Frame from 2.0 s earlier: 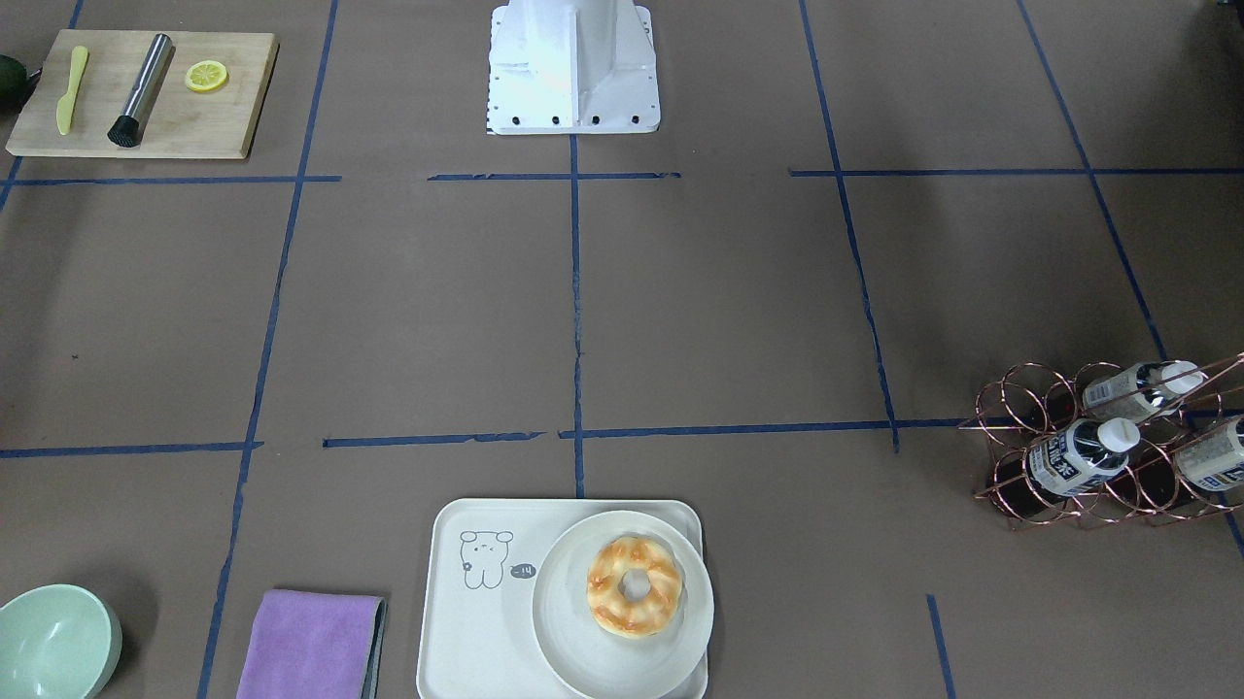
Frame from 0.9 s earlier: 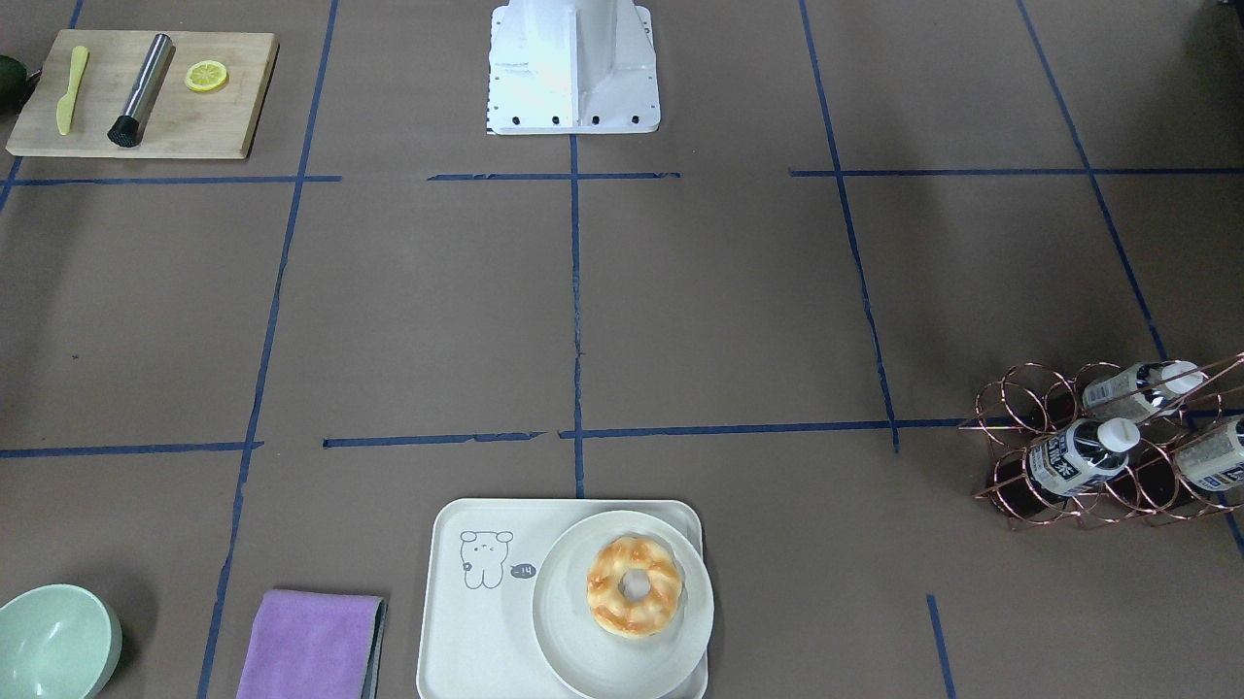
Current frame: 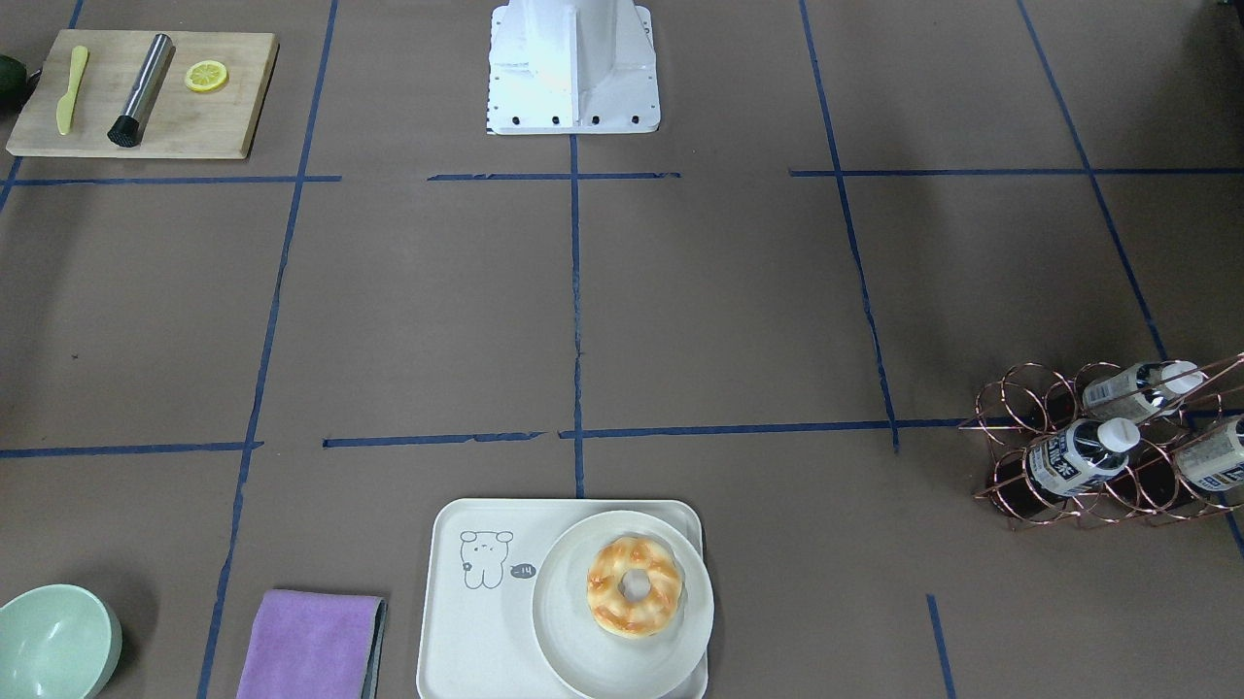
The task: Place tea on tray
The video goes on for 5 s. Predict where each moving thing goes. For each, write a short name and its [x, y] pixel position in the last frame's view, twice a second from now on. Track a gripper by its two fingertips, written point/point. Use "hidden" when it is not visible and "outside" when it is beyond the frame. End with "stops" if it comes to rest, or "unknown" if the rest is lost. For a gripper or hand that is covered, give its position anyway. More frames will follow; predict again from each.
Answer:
robot's left gripper: outside outside outside/[1235, 240] outside/[1200, 265] outside/[1184, 308] [1235, 349]/[1150, 345] [1216, 374]/[1141, 371] [1207, 382]/[1145, 380] [1205, 387]/[1148, 385] [1200, 394]/[1150, 392] [1181, 392]/[1151, 390]

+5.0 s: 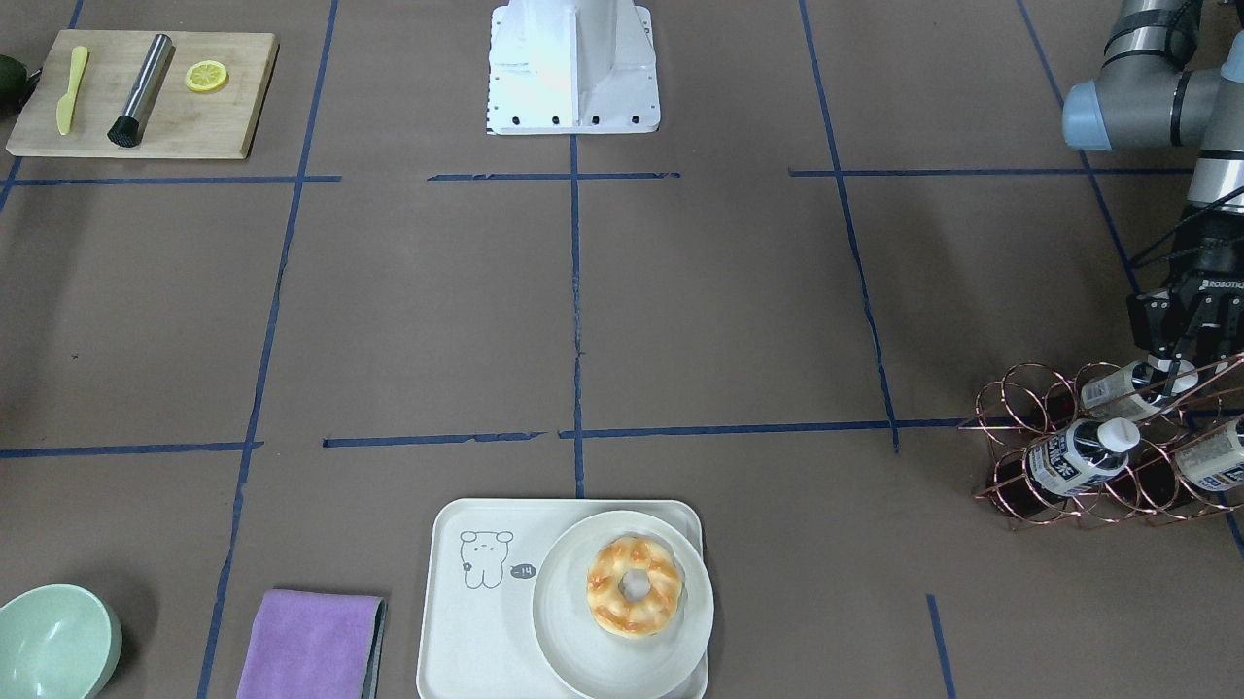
dark tea bottle with white cap: [1116, 396] [1132, 389] [1148, 382] [1159, 348] [1165, 279] [1108, 259] [1029, 257] [818, 258] [668, 275] [616, 291] [599, 296]
robot's left gripper: [1183, 393]/[1152, 391] [1176, 381]/[1146, 378] [1214, 378]/[1184, 375] outside outside [1230, 224]/[1197, 218] [1040, 233]/[1006, 229] [830, 228]/[796, 224] [690, 254]/[658, 251] [628, 278]/[597, 277] [612, 278]/[582, 277]

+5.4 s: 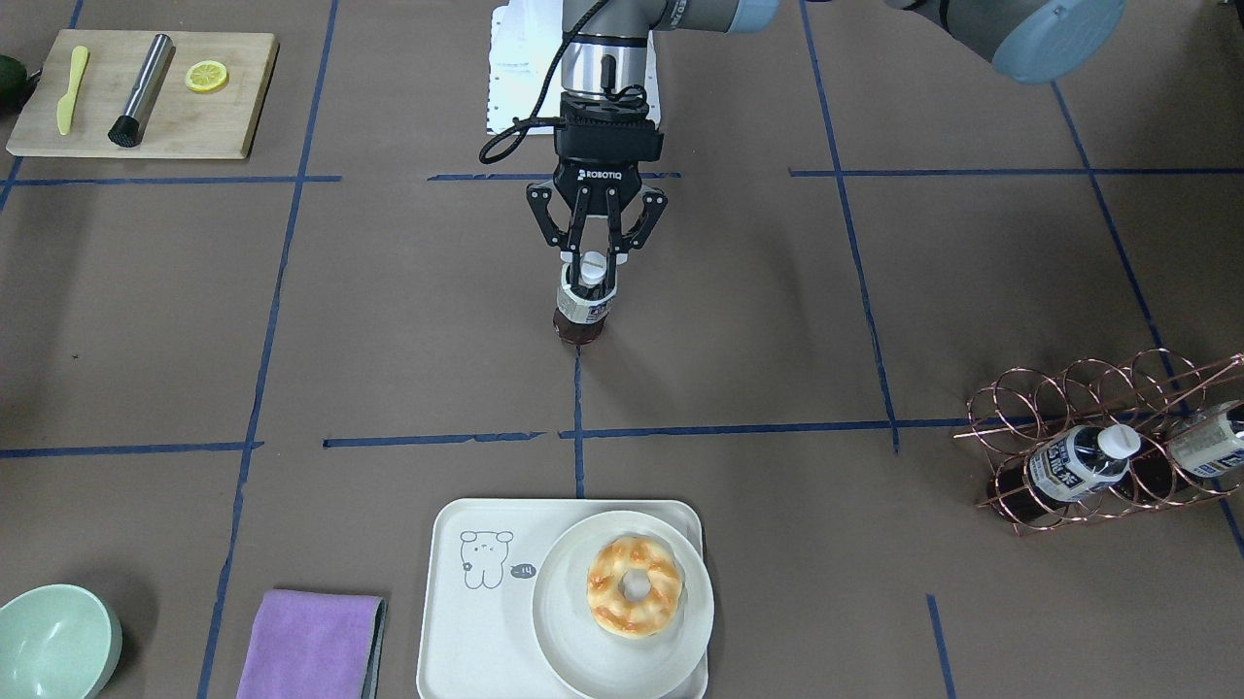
robot's left gripper: [605, 280]/[576, 279] [614, 273]/[556, 271] [627, 228]/[540, 217] [725, 219]/[635, 213] [869, 221]/[778, 220] [1023, 211]/[932, 210] [1162, 189]/[1069, 186] [1211, 178]/[1118, 177] [1226, 178]/[1132, 178] stops
robot's right gripper: outside outside outside outside outside [231, 252]/[139, 266] [442, 215]/[352, 221] [577, 218]/[492, 217] [609, 245]/[530, 241] [601, 253]/[539, 250] [596, 259]/[539, 257]

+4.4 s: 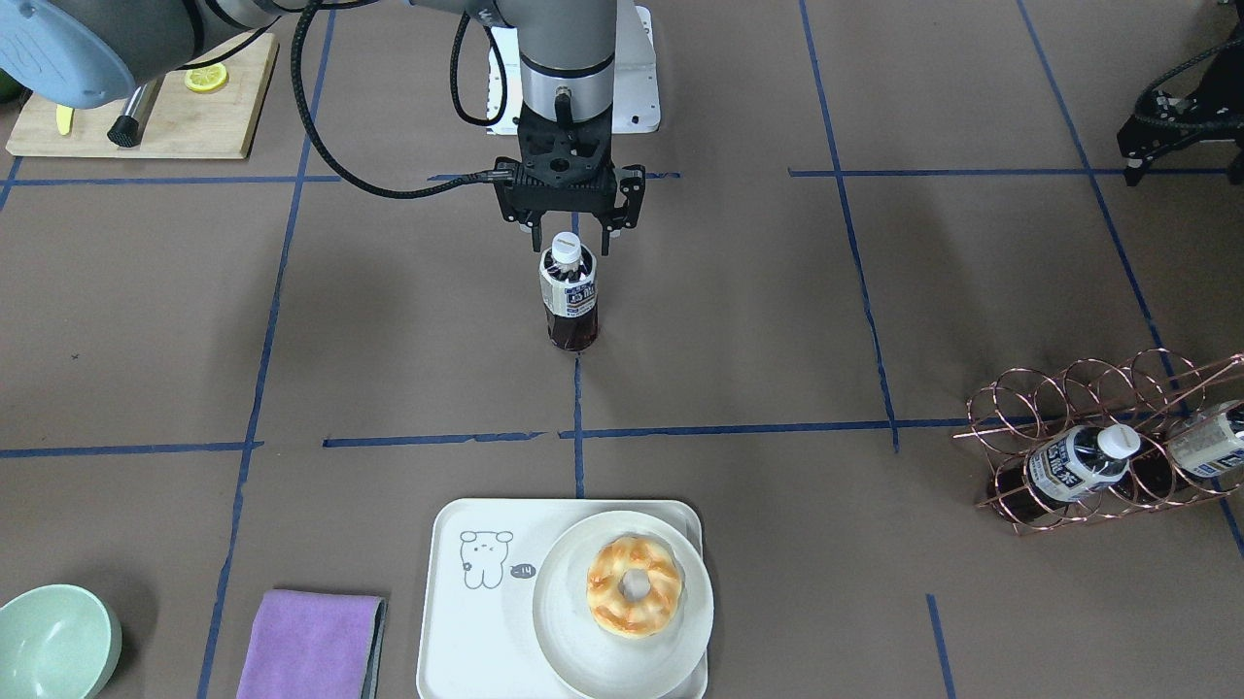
dark tea bottle with white cap: [570, 293] [570, 293] [570, 293] [568, 295] [560, 303] [548, 328] [511, 430] [474, 533] [468, 557] [465, 571] [465, 581]
robot's left gripper: [1227, 178]/[1133, 178] [1231, 178]/[1136, 178] [1232, 178]/[1137, 178] [1232, 177]/[1138, 178] [1232, 178]/[1137, 179] [1234, 177]/[1139, 178] outside/[1161, 162] outside/[1179, 156] outside outside outside
robot's right gripper: [603, 252]/[538, 249] [597, 258]/[539, 256] [593, 261]/[539, 259] [591, 260]/[541, 258] [579, 256]/[549, 255] [555, 281]/[523, 280] [516, 391]/[481, 390] [472, 498]/[434, 497] [457, 547]/[420, 547] stops

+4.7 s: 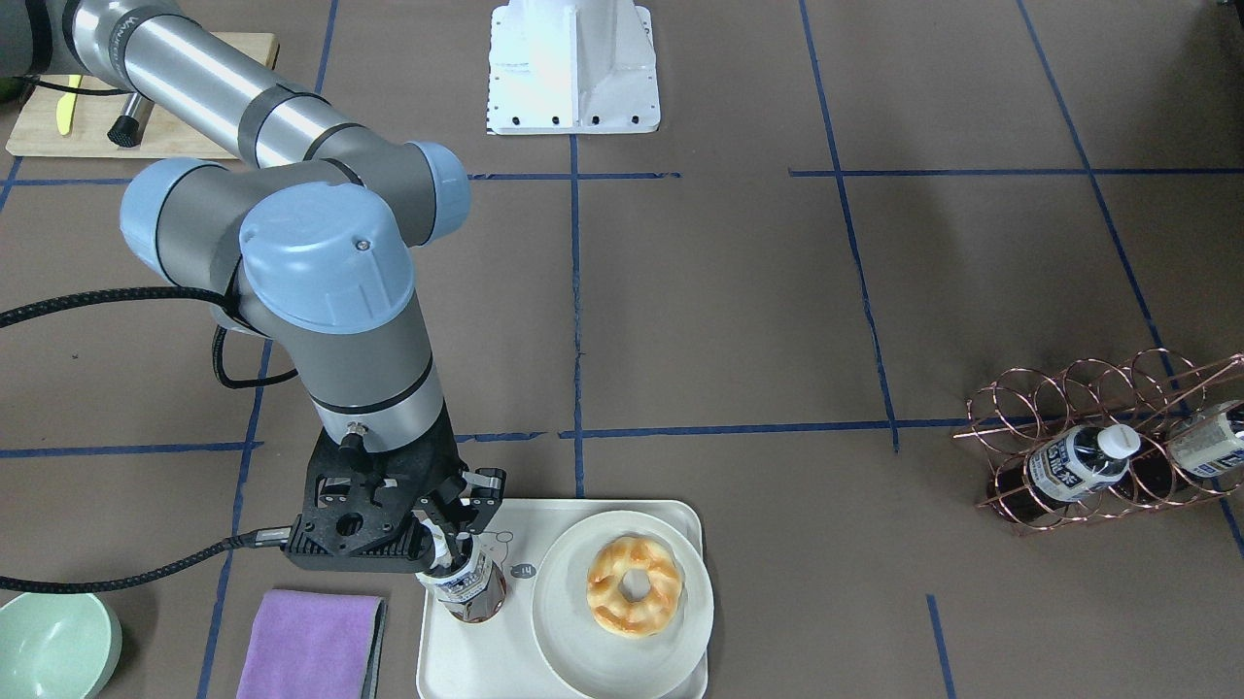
robot's right gripper: [454, 549]/[418, 548] [465, 547]/[402, 546] [482, 522]/[377, 524] [390, 365]/[282, 371] [194, 264]/[87, 280] outside outside outside outside outside outside

